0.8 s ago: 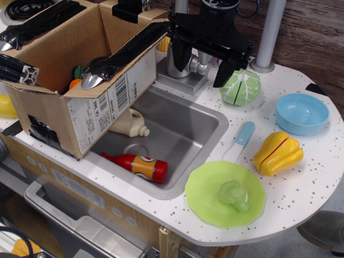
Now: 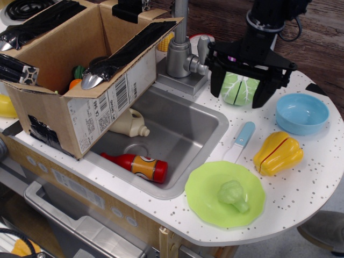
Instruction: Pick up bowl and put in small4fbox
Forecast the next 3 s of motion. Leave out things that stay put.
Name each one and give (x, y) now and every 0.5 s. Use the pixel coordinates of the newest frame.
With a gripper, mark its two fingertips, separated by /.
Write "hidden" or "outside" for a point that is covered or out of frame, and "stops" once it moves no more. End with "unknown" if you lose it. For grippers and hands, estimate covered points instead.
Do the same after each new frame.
light blue bowl: (302, 114) (302, 114) (302, 114) (302, 117) (302, 122) (272, 81) (190, 34)
black robot gripper: (215, 96)/(255, 108) (237, 105)/(277, 108) (249, 117)/(286, 116) (261, 124)/(288, 120) (273, 127)/(285, 122) (256, 91)/(268, 87) outside

